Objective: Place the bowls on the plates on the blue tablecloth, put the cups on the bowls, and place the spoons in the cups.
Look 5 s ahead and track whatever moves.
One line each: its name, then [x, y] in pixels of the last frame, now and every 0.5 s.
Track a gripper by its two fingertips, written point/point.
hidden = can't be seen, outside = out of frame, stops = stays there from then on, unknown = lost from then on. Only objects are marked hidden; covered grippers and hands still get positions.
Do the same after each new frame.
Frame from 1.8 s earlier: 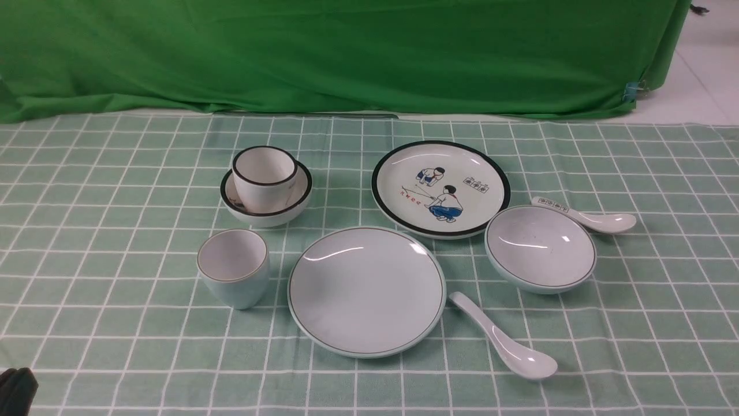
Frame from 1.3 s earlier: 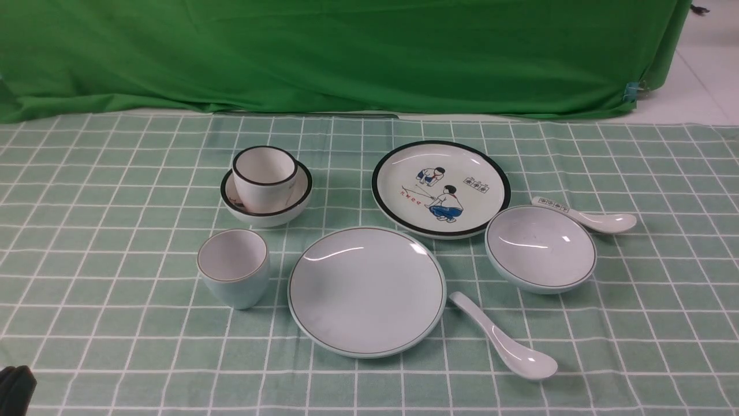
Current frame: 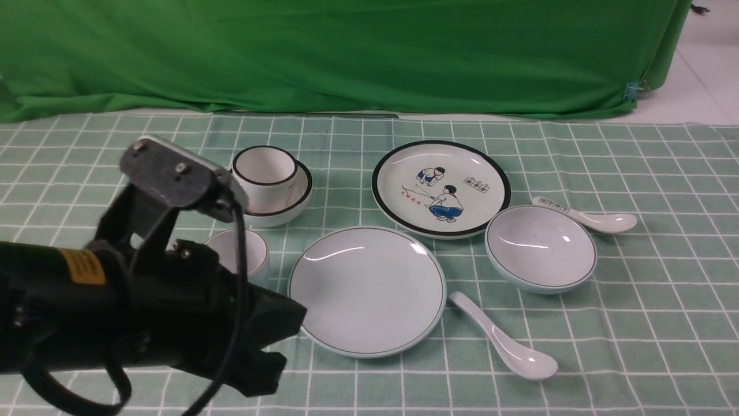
pale blue bowl: [540, 248] [540, 248] [540, 248] [540, 248] [539, 248] [503, 248] [384, 265] [380, 271] [376, 276] stops
robot's left gripper: [291, 317]/[292, 318] [306, 322]/[307, 323] [299, 319]/[300, 320] [208, 338]/[209, 340] [196, 355]/[197, 357] [195, 358]/[196, 360] [192, 358]/[193, 360] [186, 362]/[187, 364] [225, 331]/[226, 332] [233, 260]/[245, 271] [249, 272]/[264, 290]
robot's right gripper: outside outside [641, 251]/[655, 245] [509, 269]/[536, 250] [499, 277]/[516, 264] [448, 255]/[452, 250] [346, 298]/[350, 291] [339, 317]/[360, 284] [434, 286]/[450, 262] [608, 377]/[614, 368] [654, 398]/[661, 389]

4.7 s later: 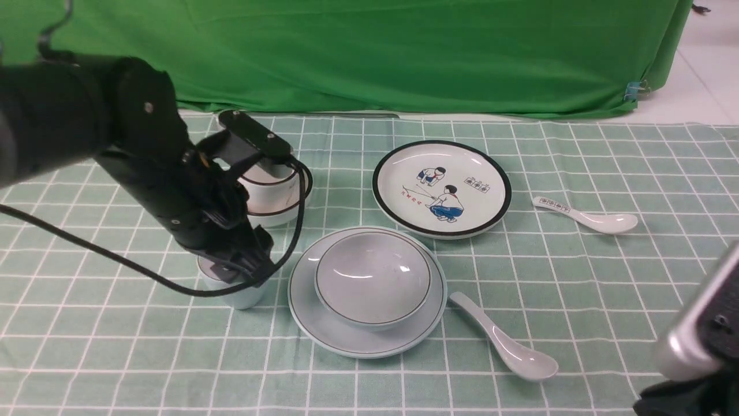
pale blue cup: [233, 268] [224, 272] [354, 250] [363, 264] [371, 263] stops
plain white ceramic spoon: [507, 340] [507, 340] [507, 340] [507, 340] [507, 340] [507, 340] [507, 340] [513, 337] [528, 292] [423, 201] [354, 208]
robot's left gripper: [237, 256]/[261, 279] [247, 294]/[249, 296] [380, 255]/[382, 258] [380, 280]/[382, 283] [382, 270]/[390, 285] [373, 150]/[392, 168] [198, 228]/[199, 228] [168, 255]/[169, 256] [165, 253]/[166, 254] [154, 235]/[155, 236] [150, 231]/[152, 233]
robot's right gripper: [640, 400]/[647, 391] [653, 398]/[660, 388] [655, 389]/[664, 378] [655, 390]/[666, 376] [643, 400]/[672, 368] [557, 350]/[589, 318] [477, 323]/[506, 302] [474, 325]/[494, 309] [490, 262]/[495, 258] [412, 175]/[418, 171] [341, 182]/[347, 179]

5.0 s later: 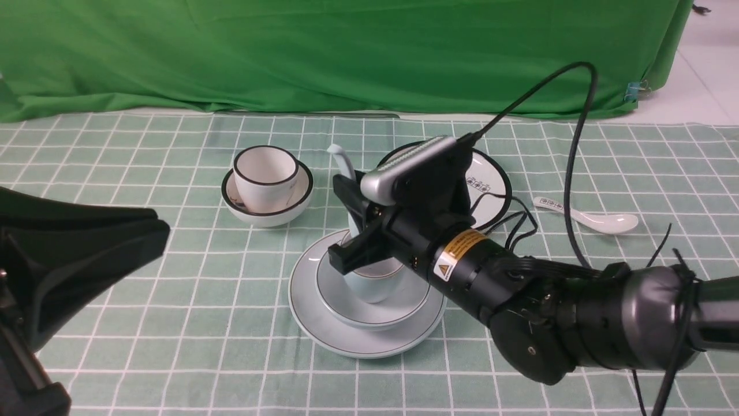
plain white ceramic spoon: [354, 208] [356, 223] [357, 235] stops
robot's left gripper: [150, 231]/[152, 233] [147, 229]/[148, 230] [146, 224]/[147, 225] [54, 316]/[55, 317] outside outside outside outside outside [17, 344]/[18, 344] [14, 387]/[15, 387]
robot's right gripper: [341, 182]/[347, 179] [332, 224]/[354, 210] [365, 186]/[401, 166] [578, 332]/[582, 329] [613, 345]/[618, 339] outside outside outside outside outside outside

